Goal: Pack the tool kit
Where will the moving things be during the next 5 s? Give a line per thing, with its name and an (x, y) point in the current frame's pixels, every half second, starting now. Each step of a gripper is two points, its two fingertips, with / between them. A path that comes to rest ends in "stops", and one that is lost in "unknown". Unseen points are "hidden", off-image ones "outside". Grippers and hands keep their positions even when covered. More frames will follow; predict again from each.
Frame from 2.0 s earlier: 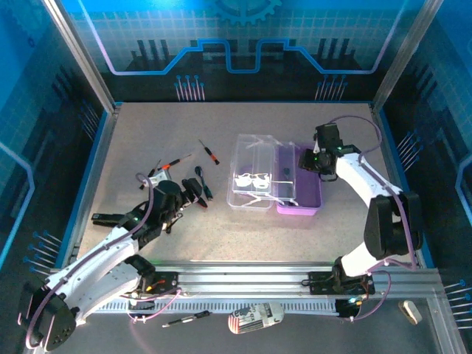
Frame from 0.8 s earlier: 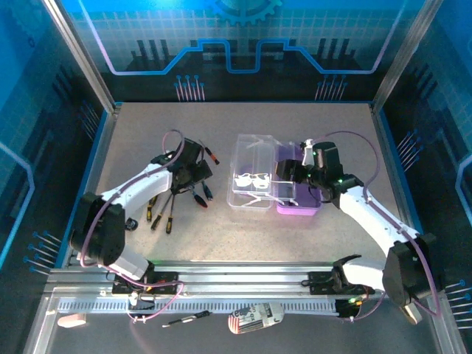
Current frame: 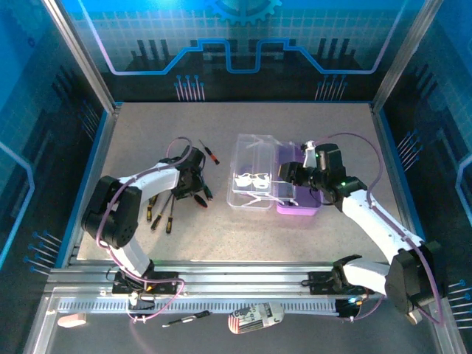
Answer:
ratchet wrench with black and red handle: (194, 193) (190, 193) (189, 192) (189, 192) (189, 193) (193, 187) (199, 181) (203, 179) (204, 178) (214, 176) (242, 175)
robot's left gripper: (183, 193)/(194, 188) (185, 188)/(189, 187) (183, 187)/(190, 185) (184, 187)/(186, 186) (188, 186)/(189, 186) (190, 179)/(192, 178) (198, 172)/(199, 171) (202, 171)/(203, 170) (200, 168)/(204, 166) (168, 178)/(188, 164) (166, 190)/(186, 175)
robot's right gripper: (281, 170)/(289, 171) (280, 171)/(289, 172) (281, 172)/(289, 174) (281, 172)/(290, 174) (275, 174)/(284, 175) (241, 180)/(253, 177) (213, 189)/(226, 185) (203, 192)/(216, 188) (205, 188)/(208, 188) (215, 191)/(218, 191) (260, 170)/(263, 170)

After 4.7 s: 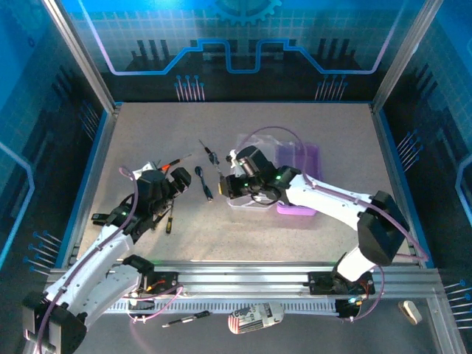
ratchet wrench with black and red handle: (220, 176) (256, 175) (292, 174) (303, 178) (301, 184) stops
robot's left gripper: (164, 189)/(184, 173) (171, 190)/(191, 176) (178, 187)/(197, 172) (180, 188)/(198, 172) (181, 189)/(200, 174) (181, 189)/(200, 174) (183, 187)/(202, 173) (191, 190)/(211, 180) (195, 176)/(214, 171) (196, 178)/(206, 175) (198, 177)/(201, 176)
robot's right gripper: (222, 187)/(225, 186) (291, 168)/(294, 168) (305, 182)/(308, 182) (299, 188)/(302, 189) (297, 192)/(301, 193) (298, 188)/(303, 190) (305, 178)/(310, 180) (306, 172)/(312, 173) stops

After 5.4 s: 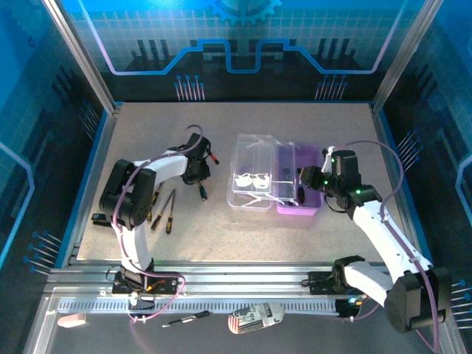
ratchet wrench with green and black handle: (201, 184) (200, 190) (202, 186) (205, 181) (215, 181) (219, 179) (220, 179) (221, 178) (221, 178) (221, 178) (238, 169)
robot's left gripper: (198, 177)/(201, 176) (199, 184)/(201, 183) (201, 178)/(203, 178) (204, 172)/(205, 172) (216, 171)/(217, 170) (220, 170)/(221, 170) (219, 169)/(220, 169) (217, 169)/(223, 167) (216, 167)/(226, 163) (214, 165)/(226, 161) (206, 159)/(219, 154)
robot's right gripper: (303, 173)/(309, 175) (299, 173)/(305, 175) (284, 175)/(291, 176) (244, 183)/(254, 181) (221, 190)/(232, 185) (217, 191)/(226, 188) (220, 189)/(223, 188) (220, 189)/(223, 188) (221, 189)/(224, 188) (222, 188)/(225, 188) (228, 186)/(231, 185)

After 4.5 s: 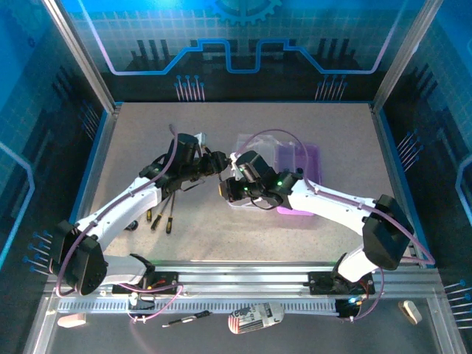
ratchet wrench with green and black handle: (221, 178) (238, 169) (255, 161) (294, 169) (309, 178) (306, 187) stops
robot's left gripper: (214, 165)/(226, 161) (206, 159)/(219, 153) (190, 156)/(208, 148) (186, 169)/(206, 160) (192, 173)/(212, 163) (193, 172)/(213, 162) (193, 171)/(213, 161) (180, 172)/(202, 161) (163, 204)/(178, 194) (163, 223)/(176, 215) (171, 222)/(179, 219)
robot's right gripper: (222, 188)/(225, 187) (228, 186)/(231, 185) (257, 171)/(260, 171) (305, 174)/(308, 175) (308, 188)/(311, 189) (307, 193)/(310, 193) (304, 188)/(312, 189) (307, 164)/(316, 165) (289, 168)/(298, 169) stops

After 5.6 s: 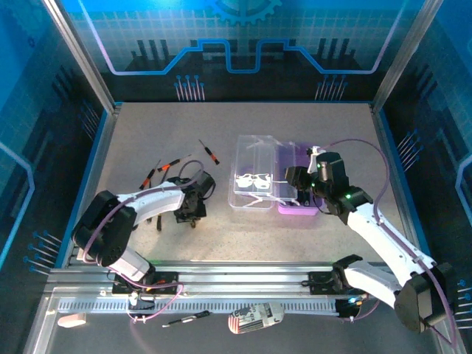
black and yellow screwdriver: (192, 207) (208, 175) (230, 170) (245, 169) (248, 169) (278, 158) (282, 162) (273, 169) (267, 168) stops
robot's left gripper: (190, 217)/(193, 217) (209, 185)/(210, 184) (238, 178)/(239, 178) (243, 181)/(244, 182) (239, 181)/(248, 182) (199, 170)/(223, 169) (184, 179)/(208, 172) (185, 181)/(208, 173) (181, 183)/(204, 174) (148, 202)/(167, 187) (153, 212)/(169, 200)
robot's right gripper: (289, 171)/(298, 172) (282, 169)/(291, 170) (253, 162)/(262, 163) (244, 152)/(248, 154) (244, 153)/(244, 153) (283, 139)/(283, 139) (280, 152)/(280, 153) (273, 154)/(276, 156) (278, 145)/(283, 148) (284, 164)/(291, 166) (287, 173)/(294, 174)

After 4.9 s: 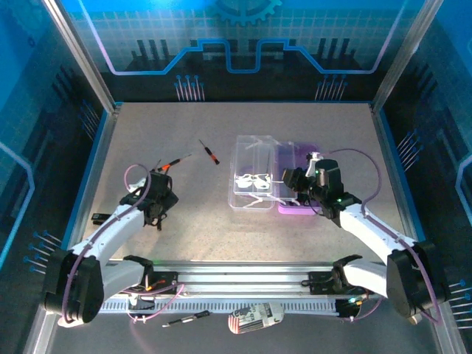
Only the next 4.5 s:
black and yellow screwdriver: (160, 211) (162, 210) (165, 209) (184, 206) (192, 204) (192, 204) (198, 192) (212, 176) (231, 176) (246, 177)
robot's left gripper: (152, 212)/(168, 198) (159, 216)/(173, 207) (165, 213)/(172, 210) (191, 207)/(194, 207) (189, 212)/(200, 210) (195, 215)/(198, 215) (196, 206)/(198, 205) (223, 190)/(225, 190) (242, 192)/(244, 193) (243, 192)/(245, 193)
robot's right gripper: (286, 173)/(294, 175) (290, 171)/(298, 172) (292, 170)/(300, 172) (292, 171)/(300, 173) (293, 171)/(301, 173) (293, 172)/(301, 174) (292, 166)/(304, 169) (269, 159)/(279, 160) (249, 162)/(257, 162) (249, 159)/(253, 159)

